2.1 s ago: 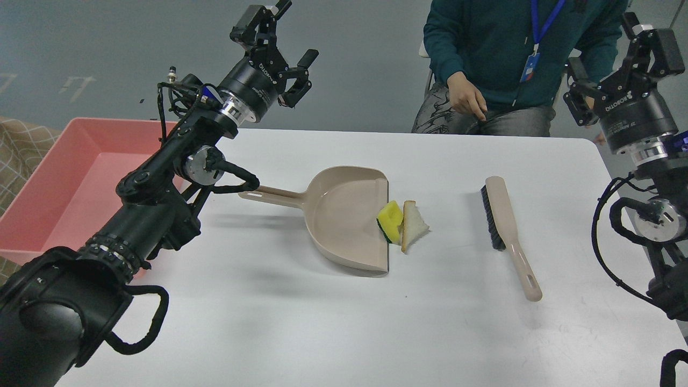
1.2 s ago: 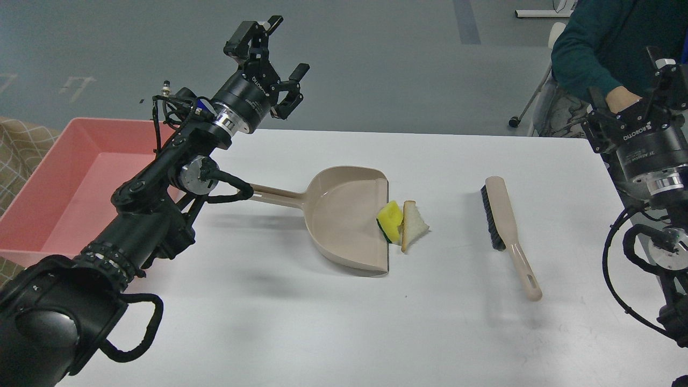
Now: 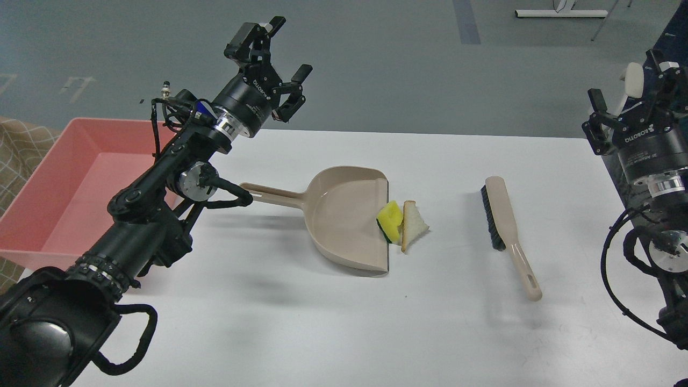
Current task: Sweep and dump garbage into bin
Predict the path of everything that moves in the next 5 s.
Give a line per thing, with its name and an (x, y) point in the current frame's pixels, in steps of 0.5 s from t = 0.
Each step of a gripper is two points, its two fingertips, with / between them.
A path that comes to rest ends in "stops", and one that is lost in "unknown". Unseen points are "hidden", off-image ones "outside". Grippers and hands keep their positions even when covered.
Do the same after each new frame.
robot's left gripper: (278, 23)/(304, 66) (281, 36)/(293, 78) (264, 129)/(256, 152) (260, 188)/(247, 209) (252, 196)/(241, 221) (269, 189)/(257, 214) (268, 180)/(256, 204) (267, 179)/(259, 195) (264, 184)/(264, 184) (268, 181)/(268, 181) (267, 175)/(267, 175)
robot's right gripper: (649, 54)/(594, 90) (648, 55)/(593, 90) (648, 55)/(593, 90) (646, 56)/(591, 91) (644, 60)/(590, 95) (642, 62)/(589, 97) (642, 65)/(589, 100) (642, 66)/(589, 101) (640, 66)/(588, 100) (637, 67)/(591, 105) (596, 125)/(599, 158)

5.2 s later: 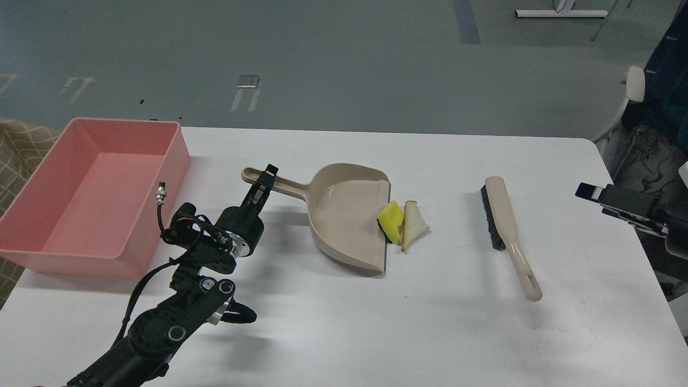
beige hand brush: (507, 231) (507, 231) (507, 231) (507, 231) (507, 231) (505, 230) (504, 230) (476, 233) (424, 229) (379, 211) (422, 160)
yellow sponge: (391, 221) (394, 221) (395, 220) (396, 219) (396, 219) (397, 219) (398, 218) (393, 220) (382, 224) hidden (347, 200)
triangular bread slice: (414, 226) (415, 225) (415, 225) (415, 225) (415, 224) (416, 224) (417, 224) (412, 223) (399, 223) hidden (377, 193)
robot's right gripper: (582, 182)/(603, 201) (569, 249)/(602, 256) (527, 260)/(557, 269) (515, 269)/(536, 275) (507, 270)/(524, 275) (515, 275)/(515, 275) (520, 274)/(520, 274) (499, 279)/(499, 279) (442, 275)/(442, 275) (386, 265)/(386, 265) (422, 206)/(422, 206)

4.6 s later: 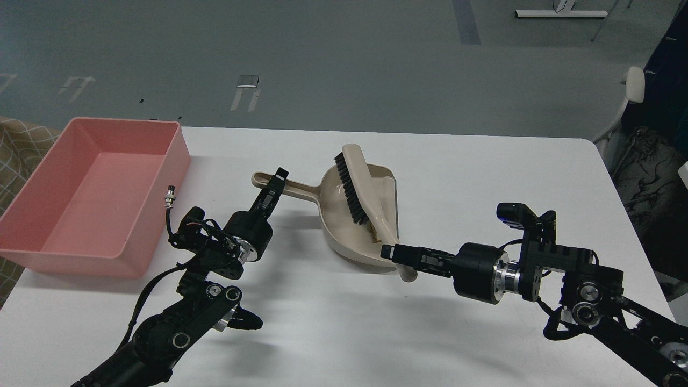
beige dustpan: (350, 212) (343, 196) (273, 123) (124, 99) (31, 112) (7, 123) (19, 63) (180, 44) (328, 92) (357, 133) (367, 162)
beige hand brush: (370, 204) (444, 141) (499, 177) (514, 191) (508, 195) (502, 198) (502, 194) (509, 174) (526, 160) stops
yellow sponge: hidden (347, 200) (277, 128) (118, 106) (22, 117) (111, 186) (136, 194) (136, 193) hidden (135, 193) (135, 193)
triangular bread slice: hidden (377, 193) (311, 114) (157, 88) (53, 103) (109, 164) (140, 176) (142, 176) hidden (142, 176) (142, 176)
robot's left gripper: (278, 176)/(278, 176) (266, 174)/(266, 174) (205, 120)/(205, 120) outside outside outside outside outside (243, 32)/(243, 32) (269, 109)/(269, 109) (280, 136)/(280, 136)
robot's right gripper: (386, 253)/(386, 253) (451, 193)/(451, 193) (525, 225)/(525, 225) (521, 235)/(521, 235) (516, 239)/(516, 239) (508, 241)/(508, 241) (507, 237)/(507, 237) (510, 222)/(510, 222) (534, 205)/(534, 205) stops

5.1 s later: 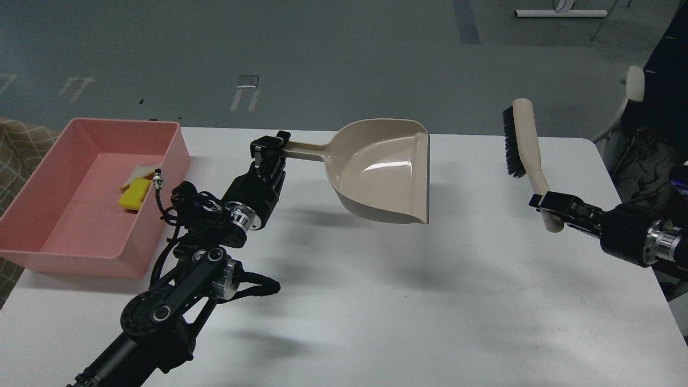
beige dustpan: (370, 169) (329, 187) (316, 202) (313, 209) (313, 218) stops
beige hand brush: (528, 157) (516, 158) (507, 166) (506, 173) (505, 190) (500, 213) (495, 226) (493, 230) stops
robot's left gripper: (282, 142)/(282, 142) (246, 157)/(246, 157) (232, 172)/(232, 172) (232, 180)/(232, 180) (233, 179)/(231, 203) (244, 190)/(241, 215) (234, 204)/(232, 228) (230, 201)/(229, 225) (216, 209)/(217, 234) (161, 64)/(182, 102) outside/(207, 11)
robot's right gripper: (534, 204)/(534, 204) (523, 207)/(523, 207) (515, 214)/(515, 214) (514, 220)/(514, 220) (515, 234)/(515, 234) (511, 255)/(511, 255) (503, 268)/(506, 270) (499, 264)/(518, 278) (545, 242)/(573, 260) outside outside

